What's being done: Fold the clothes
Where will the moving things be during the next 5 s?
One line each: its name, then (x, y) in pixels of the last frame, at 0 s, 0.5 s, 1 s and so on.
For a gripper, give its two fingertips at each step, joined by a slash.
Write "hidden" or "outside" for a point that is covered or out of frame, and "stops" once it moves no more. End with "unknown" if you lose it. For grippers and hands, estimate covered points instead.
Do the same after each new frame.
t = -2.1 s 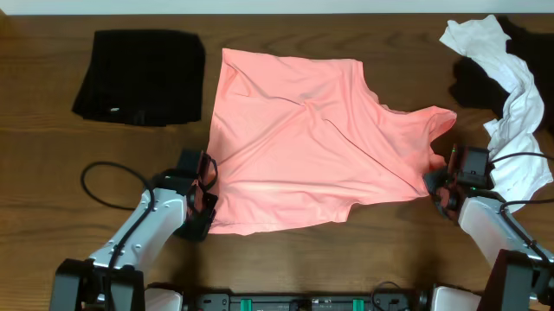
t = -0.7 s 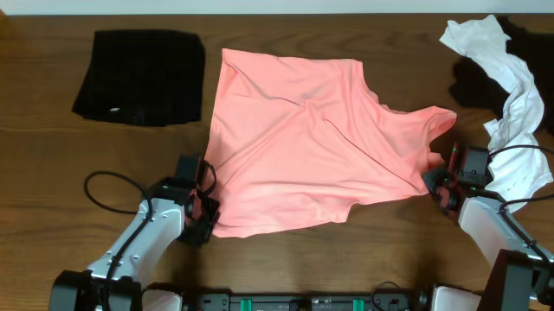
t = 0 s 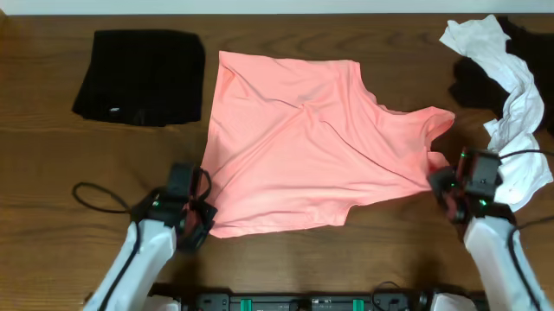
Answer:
robot's left gripper: (206, 225)/(207, 224) (198, 217)/(198, 217) (193, 199)/(194, 198) (204, 155)/(205, 155) (217, 137)/(218, 136) (217, 129)/(217, 128) (214, 134)/(214, 134) (199, 143)/(227, 121) (188, 142)/(225, 125) (176, 106)/(220, 91) (194, 95)/(235, 83)
robot's right gripper: (444, 181)/(444, 181) (454, 196)/(454, 196) (456, 205)/(456, 205) (455, 187)/(455, 187) (451, 180)/(451, 180) (455, 177)/(455, 177) (455, 174)/(455, 174) (445, 151)/(463, 177) (445, 120)/(480, 146) (424, 109)/(466, 128) (379, 85)/(421, 93)

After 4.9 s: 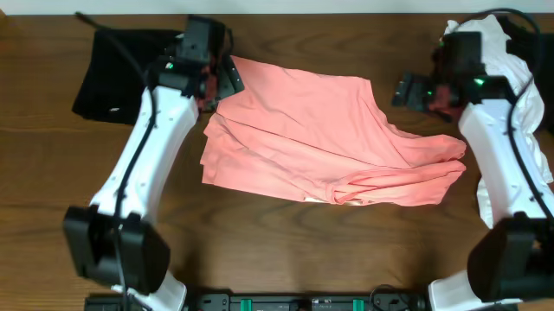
robot's left gripper: (190, 95)/(231, 80) (211, 110)/(252, 104) (215, 121)/(256, 117) (213, 130)/(254, 125) (215, 122)/(256, 116) (216, 118)/(257, 115) (217, 114)/(258, 112) (218, 111)/(258, 109) (218, 111)/(258, 109) (218, 112)/(258, 107) (218, 113)/(258, 103)
robot's right gripper: (390, 91)/(432, 102) (352, 80)/(394, 82) (348, 81)/(389, 83) (346, 85)/(387, 87) (345, 98)/(385, 101) (345, 102)/(385, 104) (345, 104)/(385, 106) (345, 106)/(385, 108) (345, 107)/(385, 109) (345, 109)/(385, 112) (346, 111)/(386, 115)

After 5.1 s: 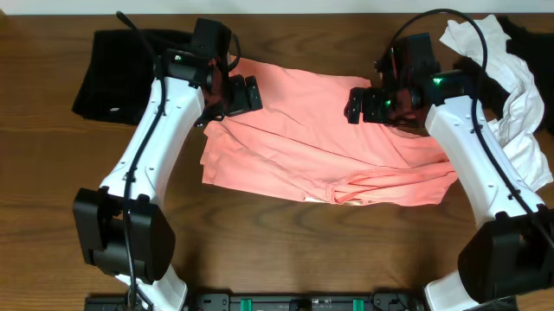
robot's left gripper: (219, 112)/(258, 102) (220, 109)/(259, 99) (220, 104)/(258, 87) (202, 112)/(236, 88) (222, 68)/(264, 63) (226, 56)/(266, 63) (214, 85)/(243, 60) (232, 100)/(255, 71) (224, 75)/(231, 37) (228, 76)/(254, 50) (210, 42)/(249, 29)
robot's right gripper: (346, 111)/(386, 116) (346, 115)/(386, 120) (348, 103)/(387, 114) (369, 105)/(407, 125) (349, 67)/(390, 80) (320, 64)/(359, 72) (337, 65)/(365, 92) (330, 69)/(355, 98) (343, 51)/(358, 86) (328, 44)/(360, 65) (339, 23)/(379, 29)

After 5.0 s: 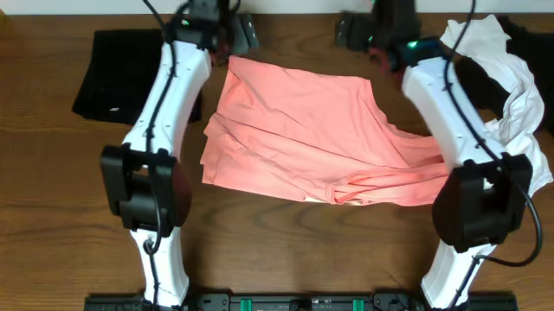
robot's left gripper: (210, 42)/(249, 29) (211, 34)/(249, 28) (222, 46)/(259, 50) (225, 60)/(260, 65) (227, 59)/(260, 64) (229, 58)/(260, 63) (247, 63)/(256, 64) (252, 64)/(253, 64) (252, 64)/(253, 64) (249, 65)/(250, 65) (235, 68)/(236, 68)
robot's right gripper: (339, 23)/(379, 29) (329, 39)/(366, 36) (325, 63)/(354, 61) (333, 67)/(360, 66) (337, 72)/(359, 73) (339, 73)/(360, 75) (342, 75)/(362, 77) (355, 76)/(374, 79) (354, 80)/(372, 83) (359, 79)/(364, 79) (362, 84)/(362, 84)

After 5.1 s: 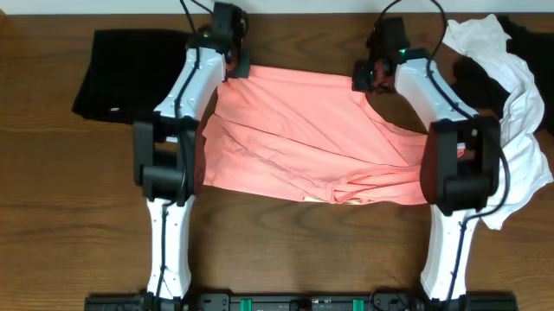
pink t-shirt: (314, 143) (313, 143) (320, 155) (323, 161) stops
robot's left gripper: (233, 64)/(233, 64) (223, 70)/(224, 70) (213, 109)/(214, 110) (206, 127)/(207, 128) (196, 136)/(209, 138) (195, 138)/(208, 139) (199, 136)/(208, 137) (200, 119)/(206, 119) (174, 107)/(221, 99) (185, 115)/(229, 107) (195, 142)/(228, 126)
robot's right gripper: (362, 82)/(362, 82) (370, 91)/(370, 91) (366, 119)/(366, 119) (360, 135)/(360, 135) (363, 142)/(363, 142) (364, 165)/(370, 165) (361, 163)/(381, 163) (408, 115)/(445, 123) (448, 132)/(488, 155) (436, 146)/(472, 165) (407, 143)/(444, 154)

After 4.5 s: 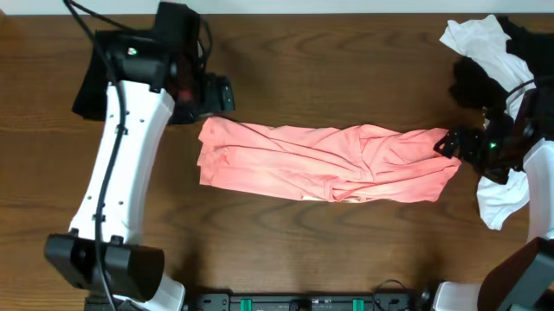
pink t-shirt: (325, 162) (325, 162) (325, 162) (325, 162) (325, 162) (325, 162) (326, 162) (328, 162) (330, 162) (336, 163) (353, 163)
robot's left gripper: (185, 115)/(229, 107) (195, 142)/(228, 126) (201, 148)/(232, 137) (202, 149)/(233, 143) (195, 148)/(225, 144) (200, 154)/(229, 150) (225, 152)/(235, 151) (222, 151)/(223, 151) (207, 132)/(208, 132) (271, 138)/(272, 138) (322, 153)/(327, 156)
robot's right gripper: (436, 146)/(472, 165) (407, 143)/(444, 154) (388, 141)/(424, 147) (385, 142)/(422, 147) (385, 142)/(422, 147) (385, 141)/(422, 147) (385, 141)/(421, 146) (384, 141)/(421, 147) (384, 141)/(420, 146) (383, 142)/(418, 147) (382, 146)/(418, 153)

